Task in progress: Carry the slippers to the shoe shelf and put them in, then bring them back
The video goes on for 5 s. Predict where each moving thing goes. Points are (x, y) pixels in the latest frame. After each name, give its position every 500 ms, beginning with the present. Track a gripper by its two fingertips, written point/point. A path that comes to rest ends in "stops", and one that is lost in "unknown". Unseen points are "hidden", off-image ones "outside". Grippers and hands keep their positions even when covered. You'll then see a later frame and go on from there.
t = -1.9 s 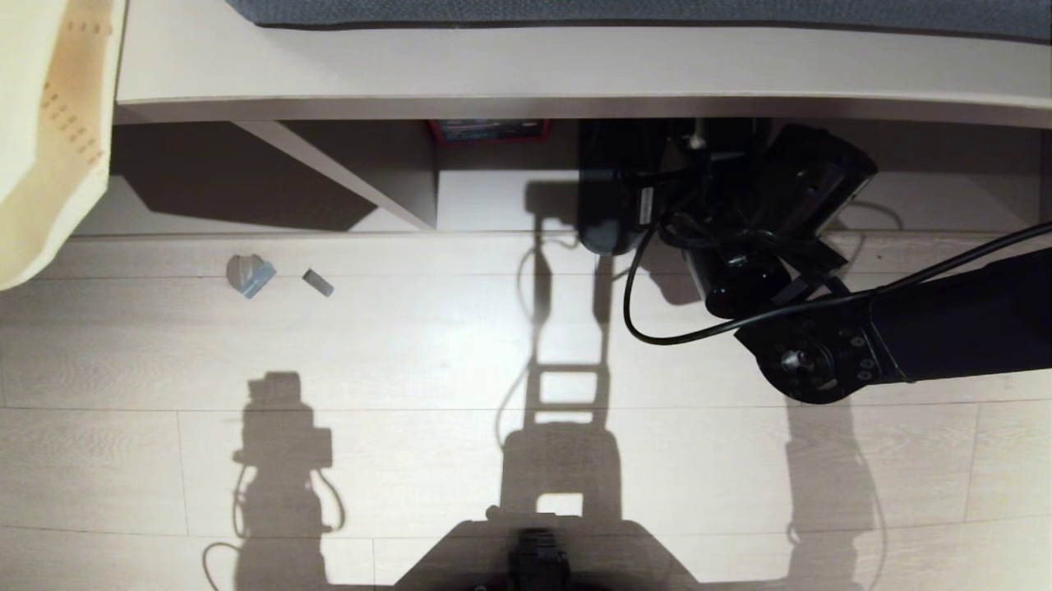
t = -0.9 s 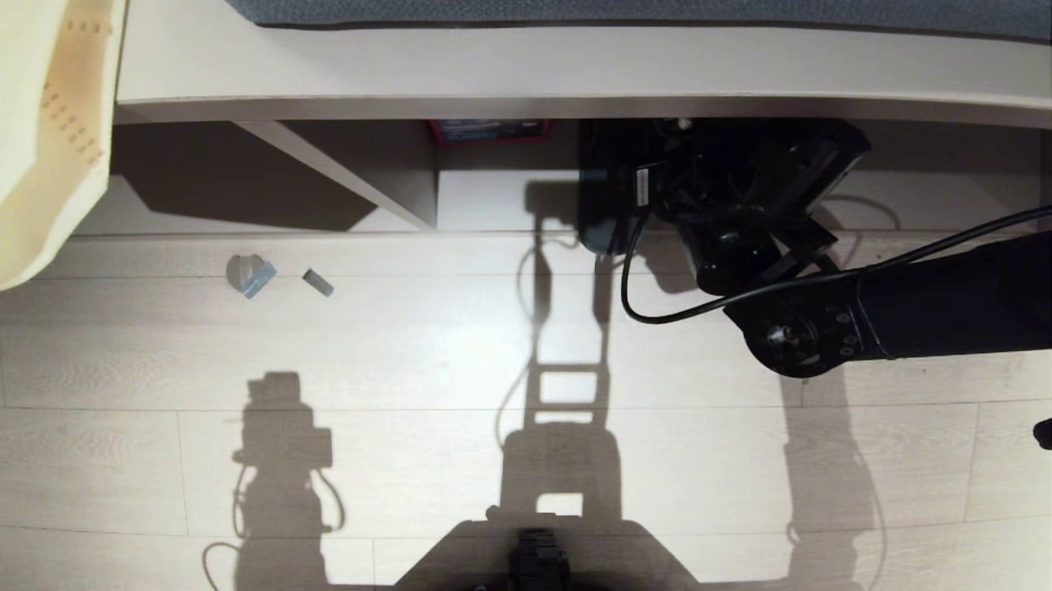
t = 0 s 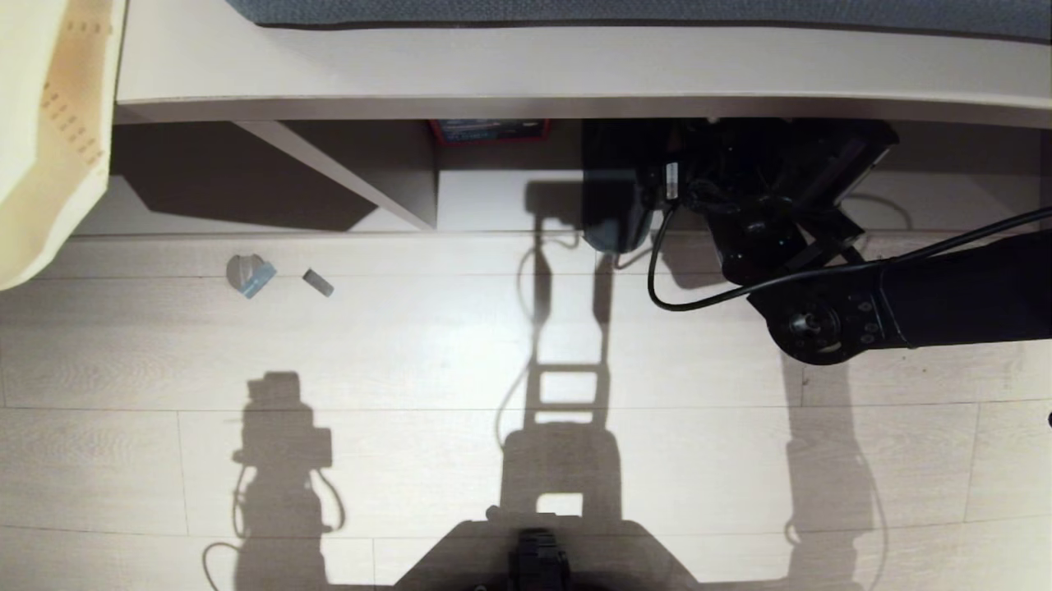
gray slipper: (620, 158) (627, 158) (628, 158) (625, 151) (630, 146) (646, 143) (657, 149) (668, 160) (673, 197) (687, 244) (694, 306)
gray slipper: hidden hidden hidden hidden hidden hidden hidden hidden (738, 174) (762, 204) (769, 254)
robot's right gripper: (660, 121)/(762, 101) (666, 132)/(767, 112) (665, 141)/(762, 121) (658, 134)/(750, 119) (678, 123)/(723, 116) (695, 122)/(697, 122) (707, 119)/(709, 119) (720, 131)/(722, 131) (724, 176)/(727, 175) (738, 218)/(741, 217) (740, 278)/(743, 277)

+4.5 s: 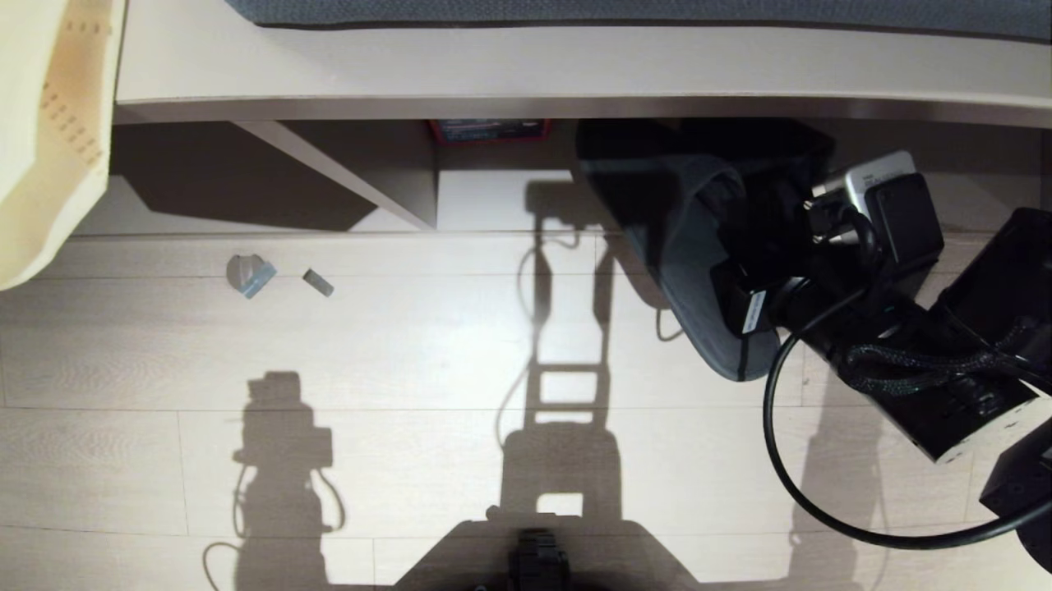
gray slipper: (687, 240) (693, 302) (699, 364) (749, 375) (827, 352) (880, 364) (889, 400) (894, 415) (903, 370) (931, 249) (999, 132)
gray slipper: (761, 200) (769, 251) (776, 301) hidden hidden (937, 345) (942, 357) (945, 374) hidden hidden (1019, 172)
robot's right gripper: (737, 216)/(740, 215) (739, 275)/(742, 274) (751, 327)/(754, 325) (810, 369)/(812, 366) (897, 351)/(898, 348) (928, 407)/(928, 402) (961, 475)/(959, 470) (999, 482)/(996, 476) outside outside outside

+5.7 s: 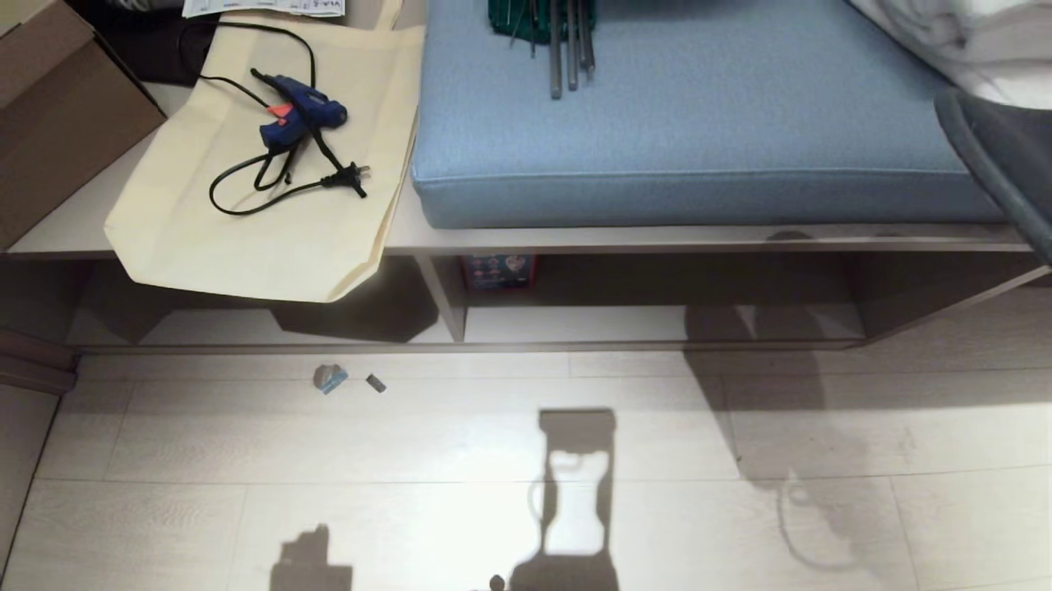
gray slipper: (1022, 177) hidden hidden (967, 528) (923, 547) (909, 552) (904, 557) stops
gray slipper: hidden hidden hidden (1033, 465) (1016, 499) (1011, 508) (1009, 517) stops

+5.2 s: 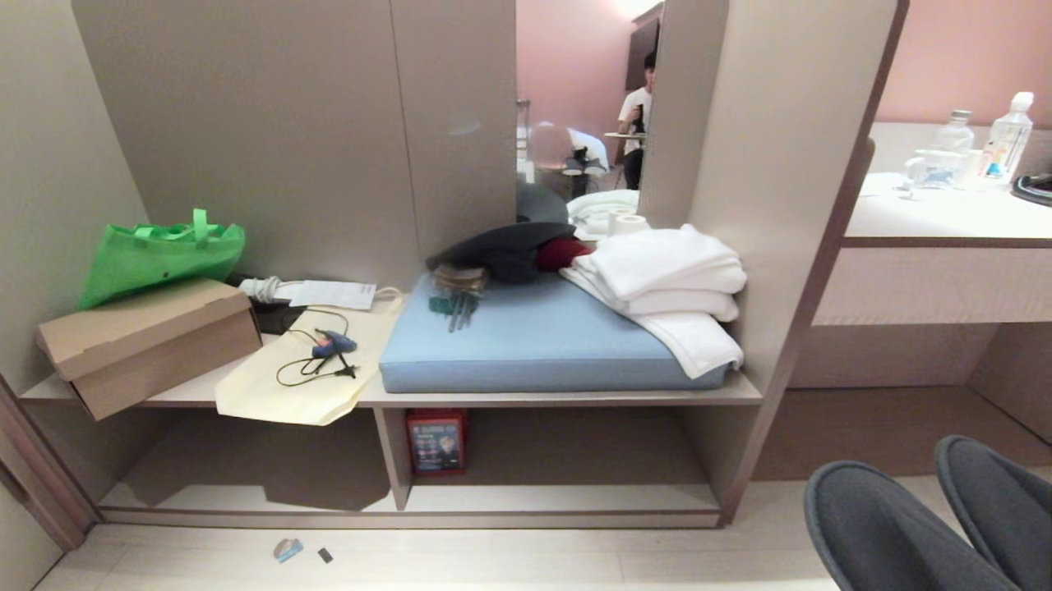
gray slipper: (1009, 519) (1009, 519) (1009, 519) (1014, 511) (1013, 512) (1013, 512) (1013, 512) (1013, 512) (1013, 512) (1010, 503) (1003, 484)

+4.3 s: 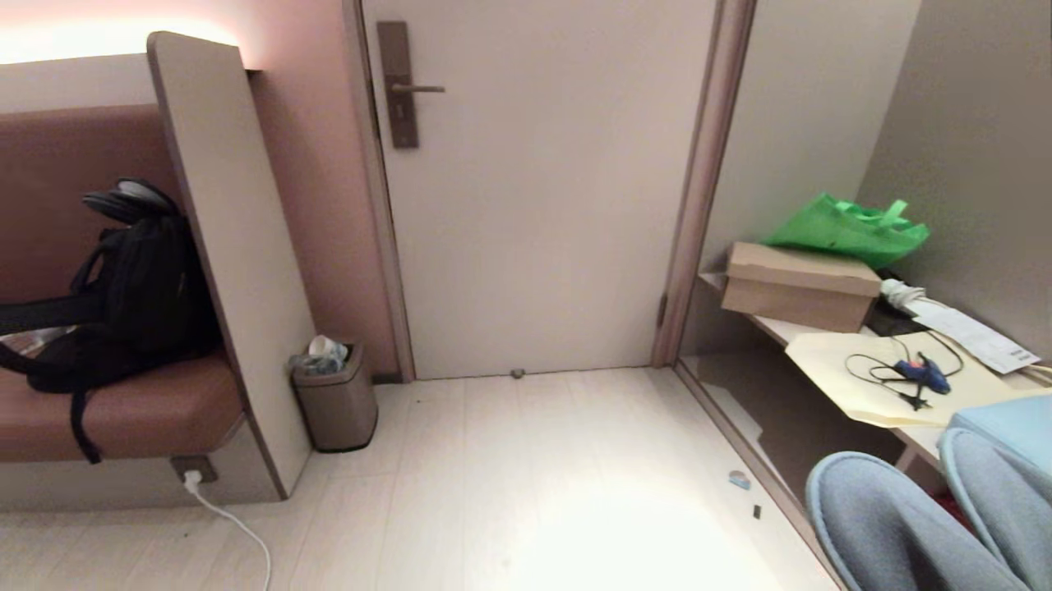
gray slipper: (904, 553) (909, 548) (913, 543) (914, 535) (862, 487) (638, 426) (460, 399) (396, 390) (394, 364) (402, 356) (412, 355)
gray slipper: (1013, 512) (1006, 493) (1000, 474) (986, 452) (856, 381) (658, 347) (542, 351) (490, 368) (481, 350) stops
robot's right gripper: outside outside outside outside (940, 420)/(940, 417) (659, 339)/(661, 338) (506, 340)/(509, 339) (441, 349)/(443, 349) (437, 322)/(439, 322) (439, 308)/(442, 308) (442, 322)/(444, 322)

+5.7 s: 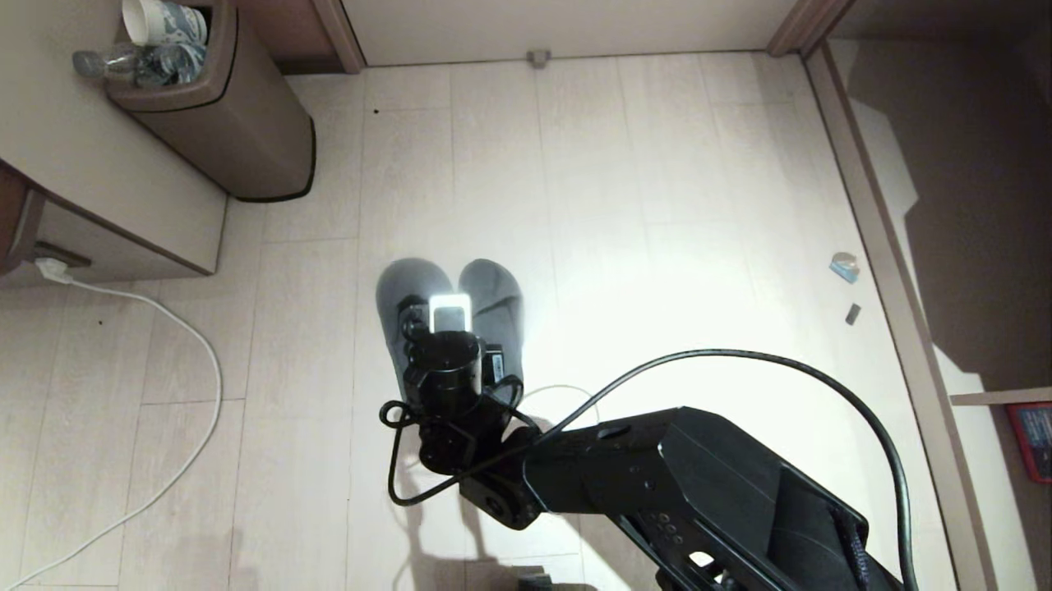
gray slipper: (424, 345) (423, 347) (426, 325) (441, 297) (450, 291) stops
gray slipper: (490, 341) (487, 342) (491, 322) (498, 282) stops
robot's right gripper: (451, 319)/(453, 319) (448, 322)/(451, 321) (452, 303)/(454, 303) (433, 284)/(475, 286) (417, 299)/(485, 294) (447, 260)/(488, 259) (535, 195)/(538, 195) (620, 141)/(623, 141) (748, 148)/(751, 148) (943, 195)/(946, 195) outside

